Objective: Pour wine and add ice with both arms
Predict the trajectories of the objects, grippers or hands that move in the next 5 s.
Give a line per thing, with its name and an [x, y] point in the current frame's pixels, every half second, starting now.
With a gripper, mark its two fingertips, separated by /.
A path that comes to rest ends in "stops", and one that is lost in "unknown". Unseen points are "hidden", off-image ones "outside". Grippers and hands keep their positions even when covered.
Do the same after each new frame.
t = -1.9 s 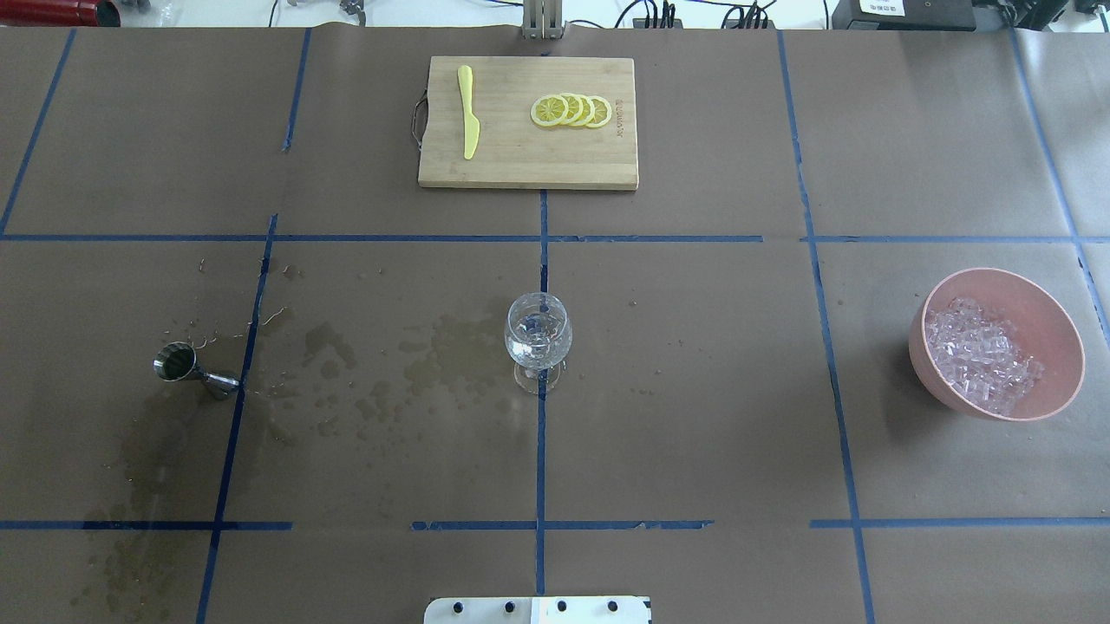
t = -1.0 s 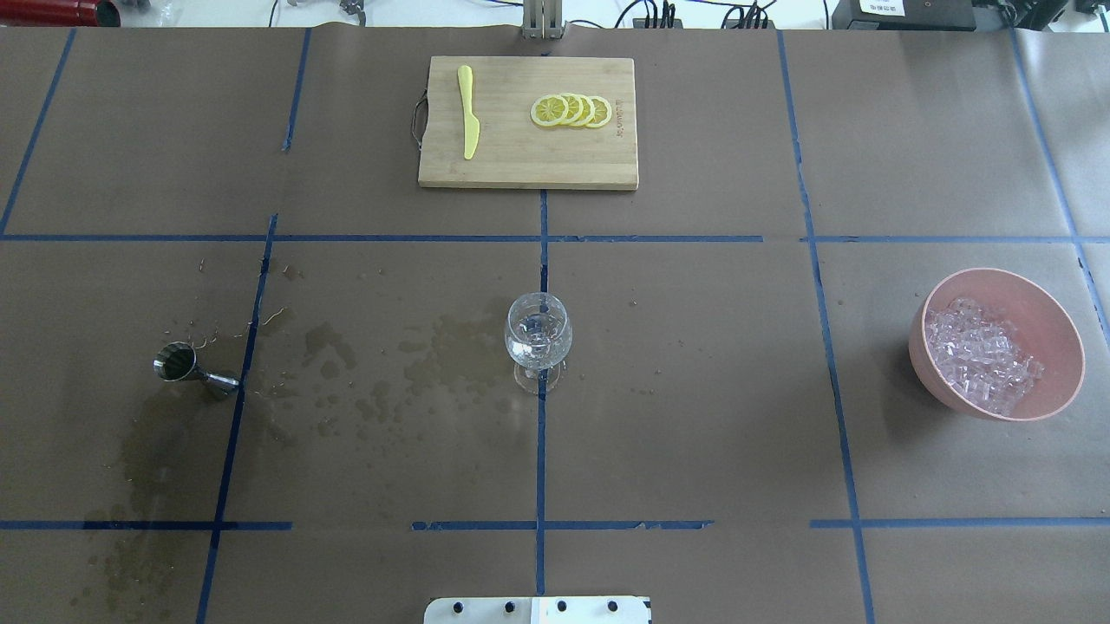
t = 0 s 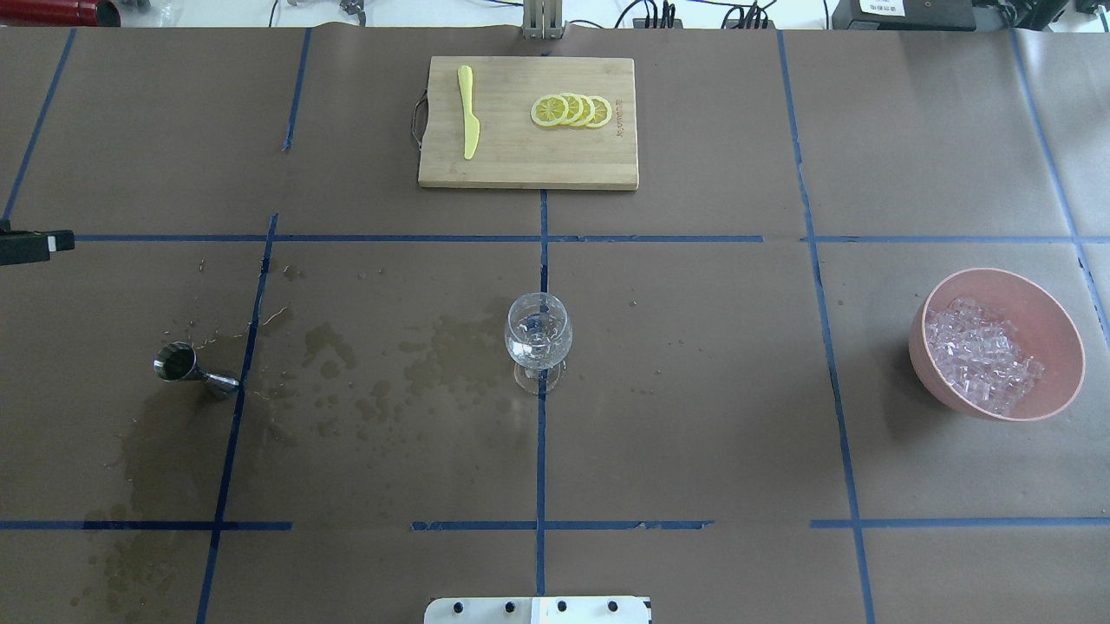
robot's left gripper: [14, 230]/[73, 241] [51, 263]/[114, 266] [91, 304]/[160, 311] [125, 344]/[195, 356] [148, 362]/[216, 373] [167, 363]/[234, 373] [164, 365]/[231, 375] [175, 364]/[228, 372] [190, 362]/[219, 366] [198, 360]/[214, 363] [205, 348]/[220, 350]

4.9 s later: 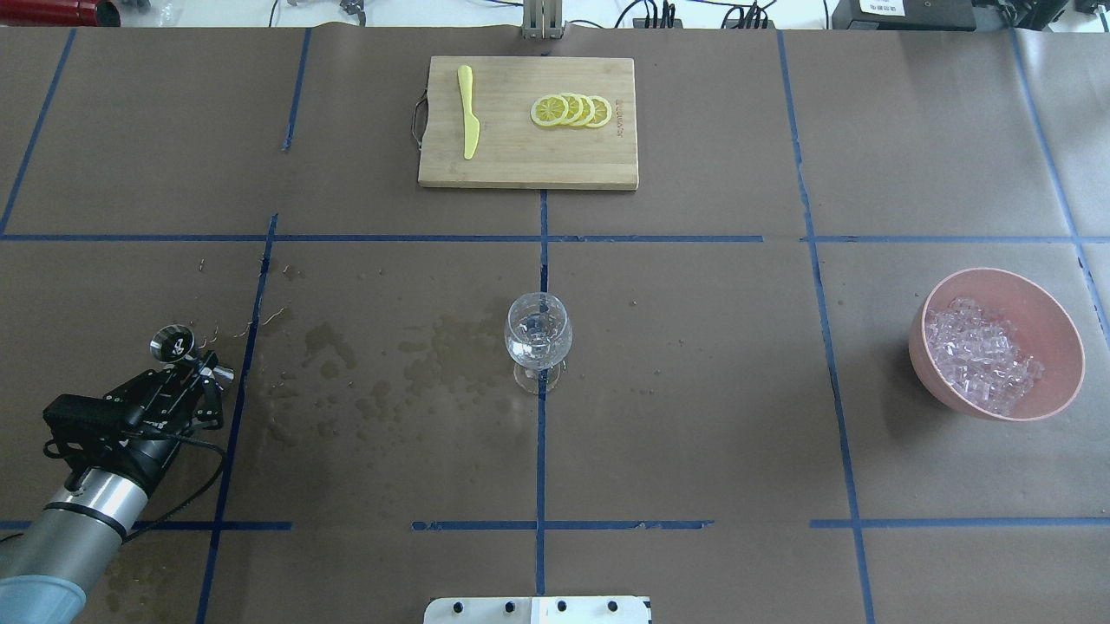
steel jigger: [191, 354] [242, 328] [308, 302] [378, 306] [445, 316] [478, 323] [487, 322] [489, 318] [490, 314] [486, 307] [479, 305]
robot's left gripper: [201, 351]/[217, 354] [256, 324]/[272, 326] [317, 293]/[334, 299] [374, 286]/[391, 295] [446, 309]/[462, 320] [480, 321]/[494, 334] [473, 319]/[485, 333] [473, 308]/[483, 323] [473, 307]/[482, 322] [470, 298]/[477, 314] [466, 292]/[471, 309]

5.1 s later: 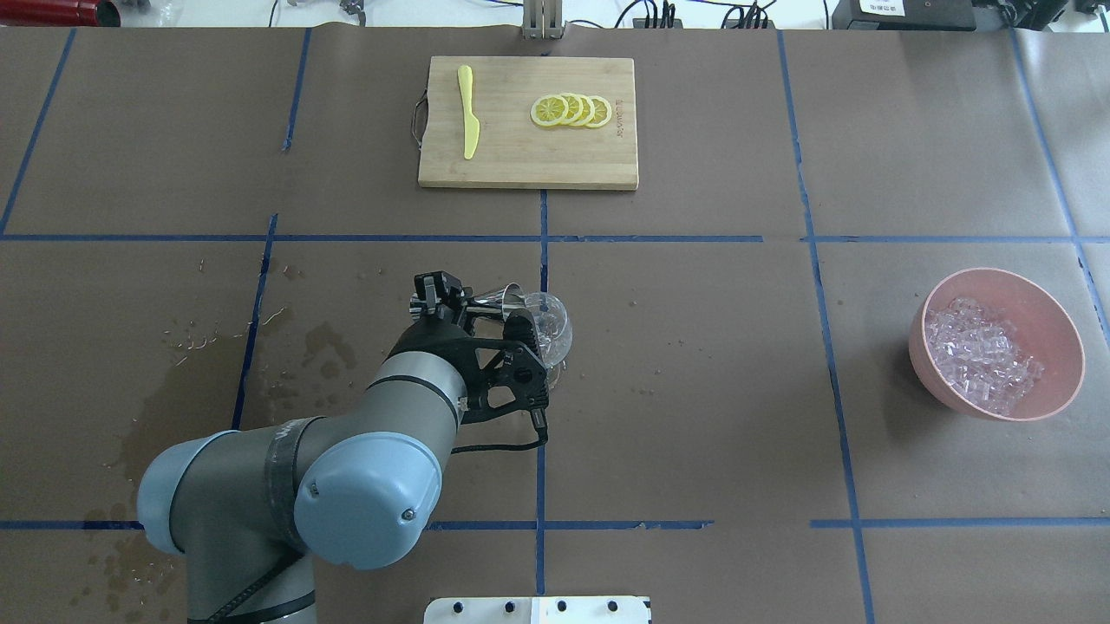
steel jigger: [479, 305] [478, 300] [477, 294] [470, 287] [462, 279] [447, 274] [357, 292] [267, 310] [196, 329] [160, 349] [143, 365]
robot's left gripper: [466, 292]/[470, 309] [470, 287]/[473, 304] [474, 280]/[476, 297] [472, 278]/[474, 296] [469, 274]/[471, 291] [446, 260]/[451, 278] [397, 273]/[407, 289] [287, 303]/[299, 316] [172, 323]/[186, 334] [143, 342]/[158, 350] [157, 366]/[171, 372]

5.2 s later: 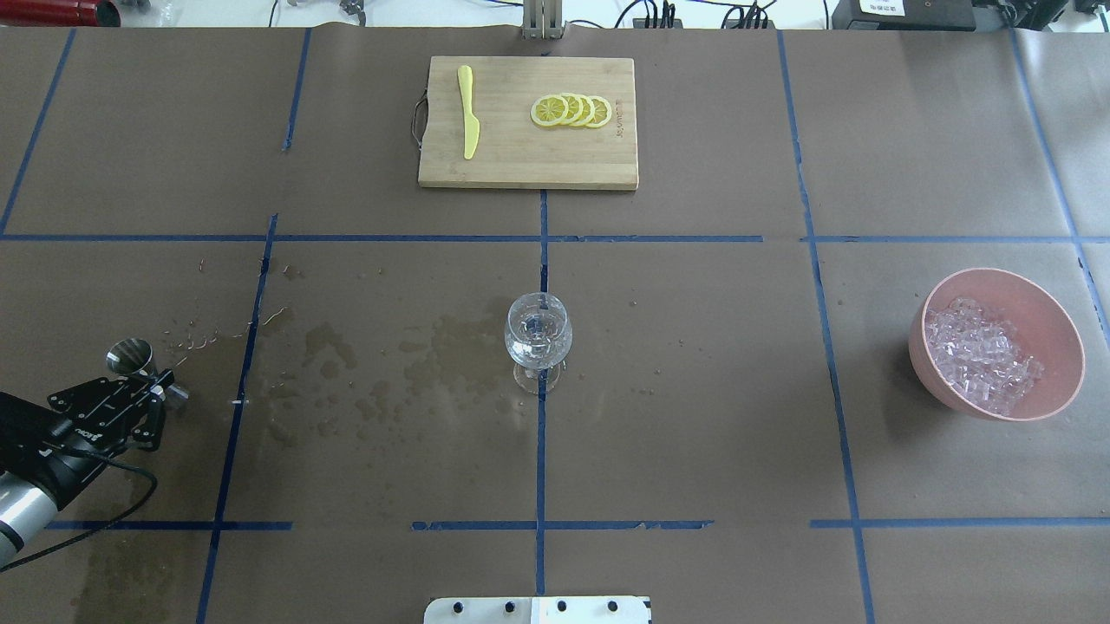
robot's left gripper: [158, 367]/[172, 373] [161, 365]/[175, 370] [174, 366]/[188, 370] [175, 366]/[189, 370] [175, 367]/[189, 371] [165, 369]/[203, 381] [159, 382]/[218, 406] [120, 409]/[175, 442] [41, 415]/[98, 450] outside/[46, 430] outside/[12, 369]
robot's right gripper: outside outside outside outside outside outside outside outside outside outside [1013, 297]/[1070, 293]

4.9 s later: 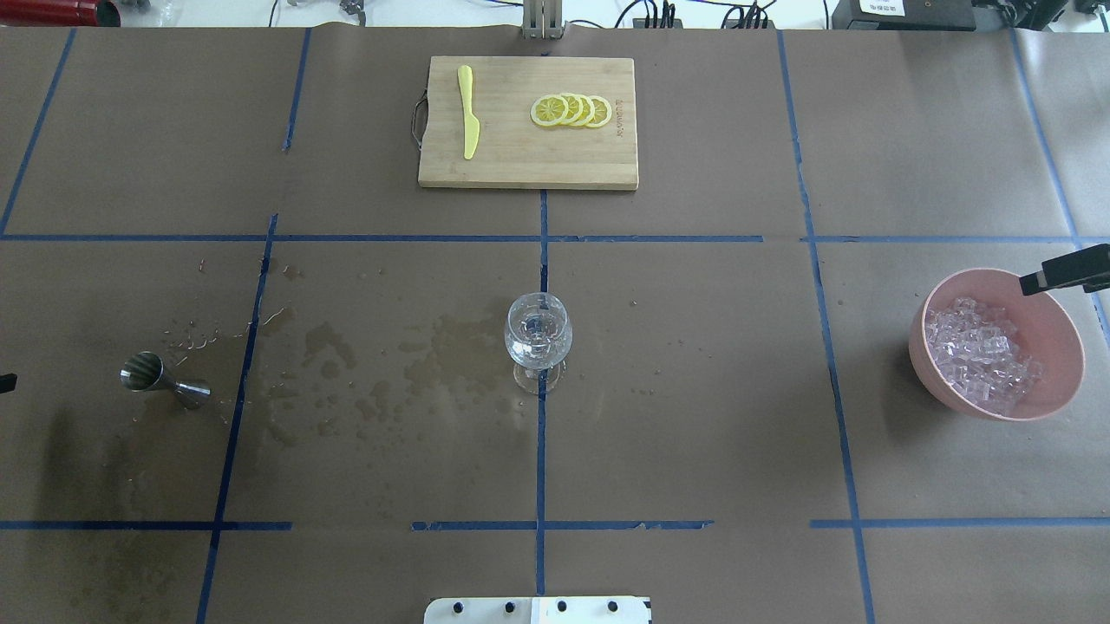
clear ice cube: [975, 352] [975, 352] [975, 352] [975, 352] [975, 352] [981, 349] [967, 327] [885, 295] [682, 283] [520, 294] [530, 323]
robot's left gripper: outside/[14, 381] outside/[3, 324] outside/[15, 296] outside/[15, 292] outside/[12, 291] outside/[11, 291] outside/[6, 288] outside outside outside outside
robot's right gripper: [1029, 290]/[1086, 288] [974, 329]/[1032, 322] [987, 358]/[1045, 350] [981, 358]/[1030, 351] [975, 355]/[1020, 348] [986, 355]/[1005, 353] [983, 336]/[996, 334] [891, 291]/[905, 292] [680, 289]/[696, 293] [543, 315]/[560, 320] [522, 307]/[539, 313]

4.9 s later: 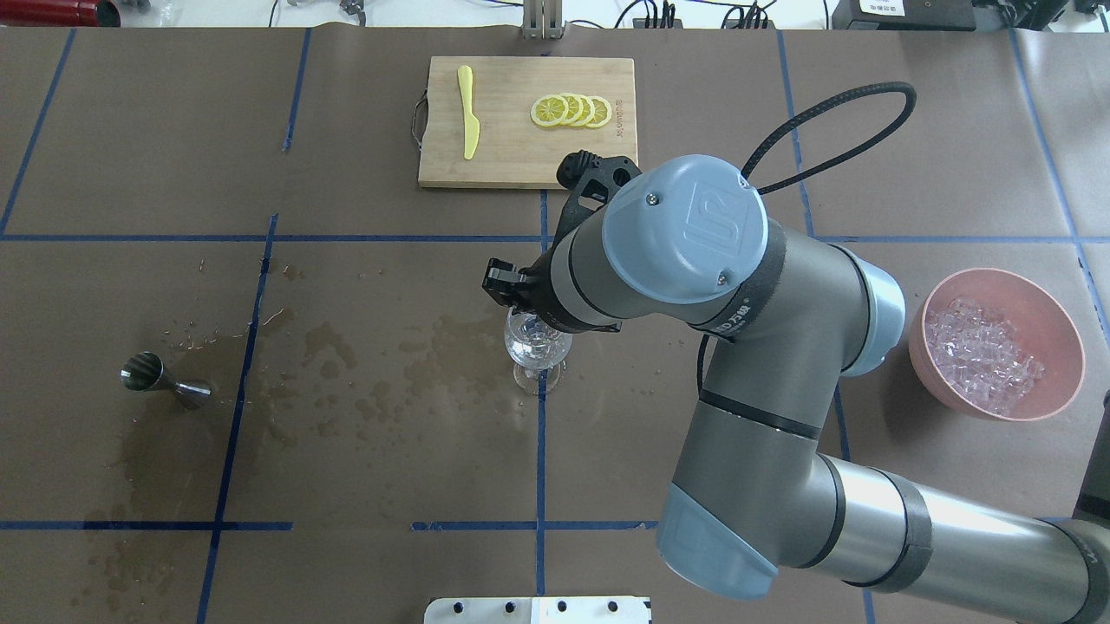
robot's right gripper: [522, 308]/[540, 314] [521, 303]/[554, 314] [598, 288]/[674, 312] [840, 260]/[916, 261] [1108, 224]/outside outside outside outside outside outside outside

